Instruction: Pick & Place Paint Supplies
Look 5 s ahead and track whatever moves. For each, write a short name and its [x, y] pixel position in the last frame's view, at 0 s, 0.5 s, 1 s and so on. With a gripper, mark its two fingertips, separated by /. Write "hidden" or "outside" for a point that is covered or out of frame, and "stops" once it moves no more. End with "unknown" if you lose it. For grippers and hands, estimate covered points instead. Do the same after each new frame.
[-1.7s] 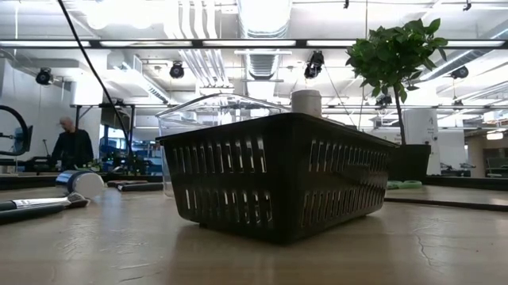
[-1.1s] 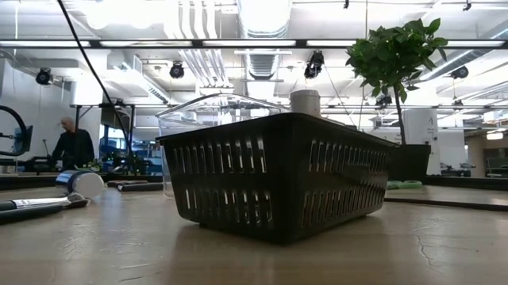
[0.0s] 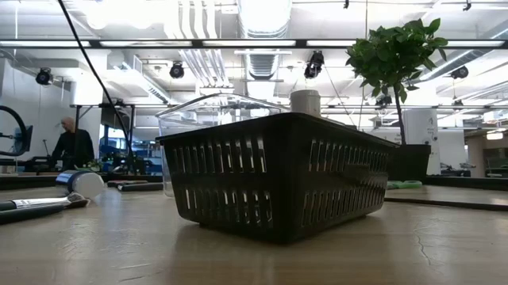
orange paint bottle: hidden hidden hidden hidden hidden [335, 8] [354, 22] [366, 35] [355, 47] [352, 64] [351, 83]
robot's right gripper: outside outside outside outside outside outside outside outside/[354, 13] [347, 1]/[342, 19] [343, 33]/[339, 46] [341, 39]/[338, 51]

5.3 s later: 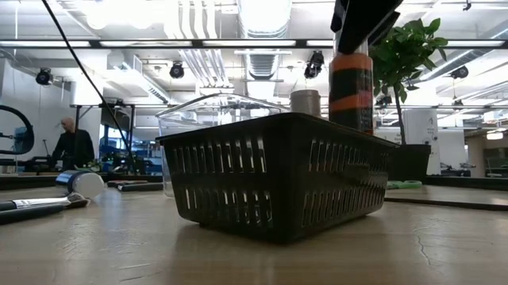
orange paint bottle: [351, 95] [357, 118] [360, 138] [359, 141] [357, 144] stops
dark blue paint bottle: [79, 184] [79, 184] [79, 184] [79, 184] [79, 184] [79, 184] [79, 184] [79, 184] [92, 184] stops
black slotted basket: [280, 174] [282, 174] [289, 174] stops
white-capped paint bottle: [306, 150] [307, 150] [314, 150] stops
robot's left gripper: outside outside outside outside outside outside [163, 24]/[143, 38] [116, 102]/[74, 116] [109, 158]/[70, 176] [117, 168]/[80, 182] [102, 182]/[78, 189]
robot's right gripper: [342, 55]/[338, 66] [344, 81]/[341, 91] [349, 102]/[345, 110] [350, 106]/[345, 114] [353, 99]/[342, 118] [341, 32]/[333, 62] outside outside outside stops

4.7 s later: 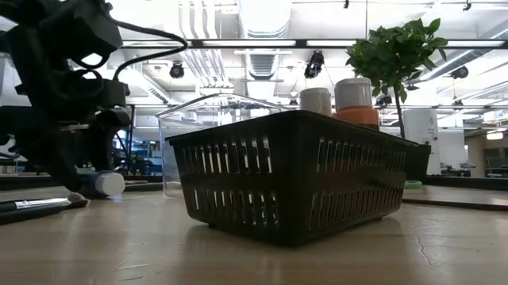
dark blue paint bottle: [97, 184] [95, 184] [92, 184] [93, 183] [93, 171] [79, 130] [92, 94] [106, 59] [116, 30] stops
robot's left gripper: [109, 178]/[78, 189] [101, 182]/[82, 187] [101, 183]/[77, 189] [98, 194]/[79, 199] [105, 185]/[85, 187] [87, 136]/[43, 126] [131, 58]/[88, 41] [134, 52]/[91, 36] [136, 48]/[93, 32] stops

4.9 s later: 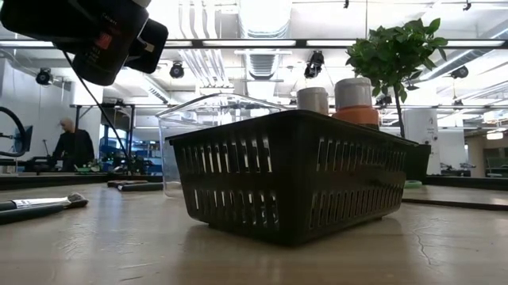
dark blue paint bottle: [113, 33] [119, 23] [125, 12] [134, 3] [165, 1] [209, 5] [248, 14] [261, 42] [259, 93] [256, 127] [256, 145]
robot's left gripper: [136, 48]/[93, 32] [146, 37]/[105, 28] [147, 17]/[104, 5] [146, 16]/[102, 4] [153, 46]/[73, 28] [167, 41]/[98, 32] outside outside stops
robot's right gripper: outside outside outside outside outside outside outside outside/[252, 20] [244, 23]/[245, 42] [240, 65]/[241, 77] [241, 84]/[240, 94]

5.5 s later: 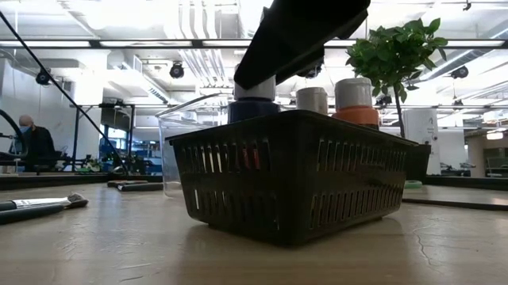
robot's left gripper: outside outside [151, 10]/outside [69, 98]/outside outside outside outside outside outside outside outside
robot's right gripper: [240, 93]/[239, 101] [236, 63]/[237, 79] outside outside outside outside outside outside outside outside outside

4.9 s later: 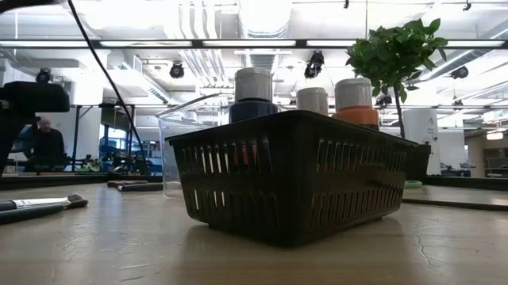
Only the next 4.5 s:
green paint bottle: hidden hidden hidden hidden [2, 178] [2, 120] [16, 47] [32, 28] [48, 25] [57, 22]
thick black paintbrush: [28, 205] [28, 205] [28, 205] [32, 209] [37, 212] [50, 215] [60, 217] stops
thin black paintbrush: [25, 214] [25, 214] [25, 214] [33, 221] [40, 228] [99, 231] [117, 233] [124, 232] [130, 232] [134, 232]
robot's left gripper: outside outside outside outside outside outside [13, 98]/outside [21, 94]/outside [55, 90]/[4, 76] [61, 84]/[9, 70]

